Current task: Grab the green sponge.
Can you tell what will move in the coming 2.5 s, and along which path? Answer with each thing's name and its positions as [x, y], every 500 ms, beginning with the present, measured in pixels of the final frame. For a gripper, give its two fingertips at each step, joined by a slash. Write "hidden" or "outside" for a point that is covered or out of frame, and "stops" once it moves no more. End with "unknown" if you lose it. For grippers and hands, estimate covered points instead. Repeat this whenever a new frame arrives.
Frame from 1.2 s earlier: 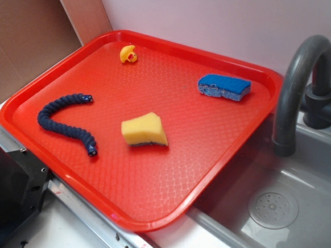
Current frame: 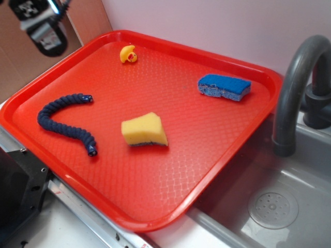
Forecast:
yellow sponge with dark green scouring pad: [144, 130] [144, 130] [144, 130] [144, 130] [144, 127] [140, 115]
robot's right gripper: [65, 28]/[71, 49] [111, 70]/[118, 92] [130, 103]/[137, 126] [138, 129]/[141, 154] [137, 130]/[143, 151] [135, 132]/[139, 145]

